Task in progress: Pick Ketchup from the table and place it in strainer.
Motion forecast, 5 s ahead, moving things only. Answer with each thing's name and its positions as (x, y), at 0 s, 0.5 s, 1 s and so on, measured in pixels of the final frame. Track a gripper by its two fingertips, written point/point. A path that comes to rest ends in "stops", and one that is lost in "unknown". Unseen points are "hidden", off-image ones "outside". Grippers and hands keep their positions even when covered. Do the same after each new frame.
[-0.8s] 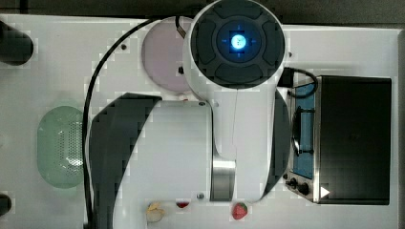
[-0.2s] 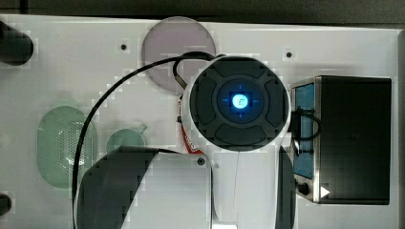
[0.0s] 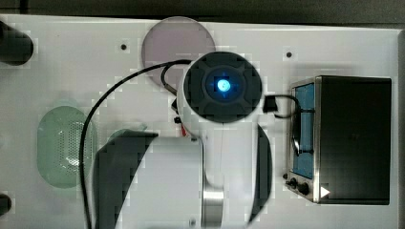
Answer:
red ketchup bottle: (190, 127) (190, 127) (190, 127) (191, 127) (193, 126) (195, 123) (197, 114) (159, 112) (105, 120) (68, 129) (62, 133)
gripper: (225, 139)/(190, 115) (220, 130)/(188, 128) (216, 126)/(186, 128) (211, 134)/(185, 137) (207, 144)/(184, 146) (207, 140)/(189, 142) (210, 135)/(187, 138) (177, 120)/(149, 123) (112, 143)/(87, 147) (64, 149)/(39, 150) (76, 159)/(45, 156)

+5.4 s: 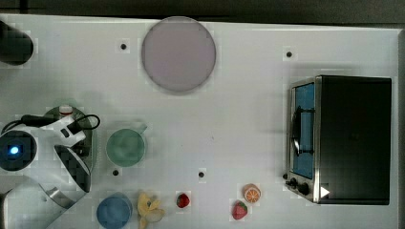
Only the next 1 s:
gripper: (80, 150)/(48, 145) (99, 114)/(63, 102) (195, 115)/(164, 87)

